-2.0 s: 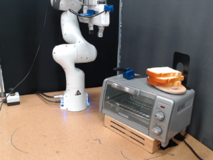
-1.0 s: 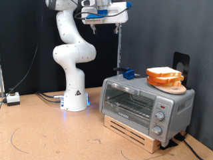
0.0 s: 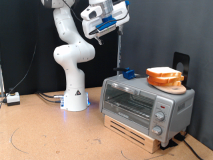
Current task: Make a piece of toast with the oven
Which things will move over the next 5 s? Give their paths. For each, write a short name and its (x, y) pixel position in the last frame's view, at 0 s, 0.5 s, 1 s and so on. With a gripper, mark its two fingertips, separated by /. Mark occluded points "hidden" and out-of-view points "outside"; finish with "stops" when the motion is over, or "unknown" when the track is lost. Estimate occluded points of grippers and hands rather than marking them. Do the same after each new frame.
glass oven door with handle: (127, 104) (127, 104) (127, 104) (127, 104) (127, 104) (127, 104) (127, 104) (127, 104) (126, 105) (125, 106) (122, 108)
gripper: (103, 43)/(119, 35) (101, 49)/(111, 40) (106, 52)/(116, 42) (111, 55)/(122, 43) (111, 64)/(123, 52) (109, 66)/(120, 54) (106, 78)/(119, 66) (102, 93)/(115, 82) (104, 95)/(117, 84) (98, 102)/(113, 92) (94, 112)/(110, 103)

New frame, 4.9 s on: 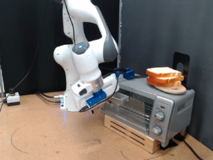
glass oven door with handle: (122, 108) (121, 109) (121, 109) (121, 109) (115, 124) (111, 133) stops
gripper: (94, 111)/(110, 102) (96, 114)/(112, 104) (98, 112)/(113, 102) (99, 108)/(113, 96) (94, 109)/(110, 99) (88, 119)/(105, 110) (80, 126)/(98, 118) (72, 122)/(85, 108) (53, 123)/(67, 108) (61, 117)/(72, 100) (75, 101)/(81, 83)

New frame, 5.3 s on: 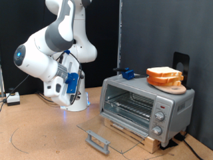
gripper: (79, 97)/(83, 79) (91, 86)/(87, 72) (101, 73)/(94, 63) (105, 66)/(95, 59) (106, 54)/(93, 51) (112, 51)/(99, 48) (122, 51)/(109, 47) (125, 56)/(113, 52) (125, 60)/(113, 56) (128, 66)/(116, 61) (131, 70)/(119, 65)

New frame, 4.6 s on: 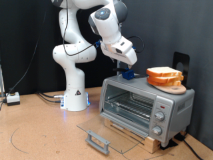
gripper: (128, 67)/(116, 62) (131, 70)/(120, 66) (132, 73)/(121, 68) (132, 76)/(121, 71) (132, 77)/(121, 72) (131, 76)/(124, 73) (131, 75)/(124, 72) (131, 75)/(120, 71) (132, 74)/(121, 69) (133, 74)/(121, 70) (134, 75)/(122, 71)

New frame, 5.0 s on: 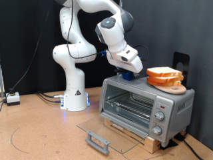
black-handled fork with blue block: (129, 74) (129, 74) (129, 73) (128, 71) (128, 67) (119, 70) (105, 72) (104, 73) (109, 73) (116, 73) (121, 73)
gripper: (134, 75)/(122, 71) (133, 77)/(123, 73) (132, 77)/(125, 74) (133, 73)/(127, 71) (131, 68)/(124, 66) (123, 70)/(118, 70) (106, 73)/(104, 72) (102, 74)/(99, 73) (110, 75)/(106, 73) (118, 74)/(114, 72) (122, 74)/(118, 72)

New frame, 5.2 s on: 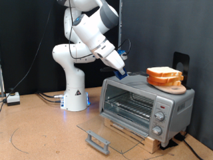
black-handled fork with blue block: (122, 72) (123, 72) (127, 75) (131, 76) (135, 78) (140, 80) (144, 78) (147, 73) (151, 68) (149, 73) (146, 78)
slice of bread: (164, 72) (165, 72) (166, 72) (168, 73) (169, 73) (170, 73) (170, 72) (170, 71) (170, 67) (167, 69) (163, 67)
gripper: (123, 73)/(119, 72) (123, 73)/(120, 72) (127, 76)/(123, 74) (131, 77)/(128, 75) (134, 79)/(131, 77) (139, 82)/(136, 80) (145, 79)/(140, 78) (149, 72)/(143, 73) (154, 68)/(149, 68) (151, 73)/(146, 72) (146, 82)/(141, 80)

